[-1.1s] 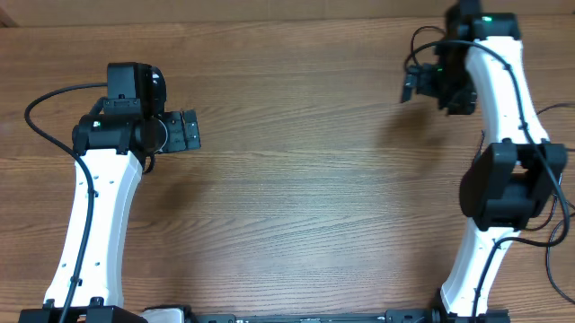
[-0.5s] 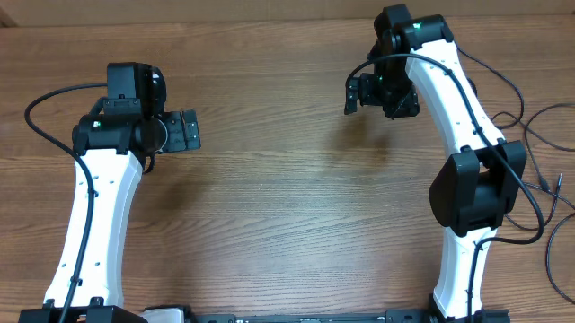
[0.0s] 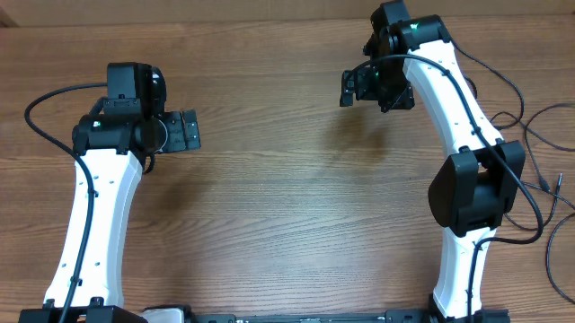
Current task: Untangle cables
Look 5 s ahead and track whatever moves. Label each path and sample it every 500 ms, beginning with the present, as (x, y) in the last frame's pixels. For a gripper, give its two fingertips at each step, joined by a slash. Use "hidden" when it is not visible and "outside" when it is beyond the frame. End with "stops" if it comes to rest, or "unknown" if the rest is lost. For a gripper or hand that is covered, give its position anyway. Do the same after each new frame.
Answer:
robot's left gripper: (143, 137)/(192, 131) (143, 137)/(192, 131) (143, 137)/(192, 131) (143, 137)/(192, 131) (151, 128)/(199, 123) (183, 126)/(229, 134) (183, 133)/(233, 152) (168, 164)/(221, 178) (159, 182)/(209, 186) (159, 189)/(207, 190) (159, 189)/(207, 190)

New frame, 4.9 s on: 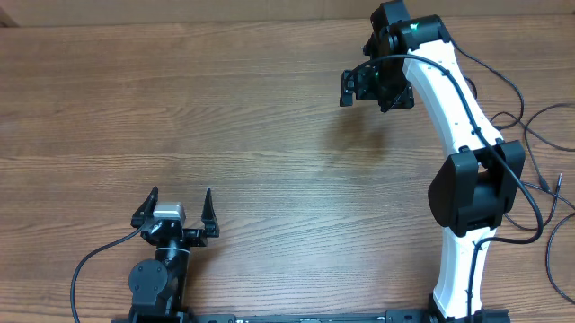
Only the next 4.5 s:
robot's right gripper: (343, 103)/(384, 106) (343, 103)/(384, 106) (348, 101)/(388, 105) (365, 85)/(411, 89) (400, 74)/(455, 76) (403, 104)/(452, 101) (410, 163)/(454, 159) (413, 180)/(456, 180) (417, 179)/(461, 180) (418, 179)/(462, 180)

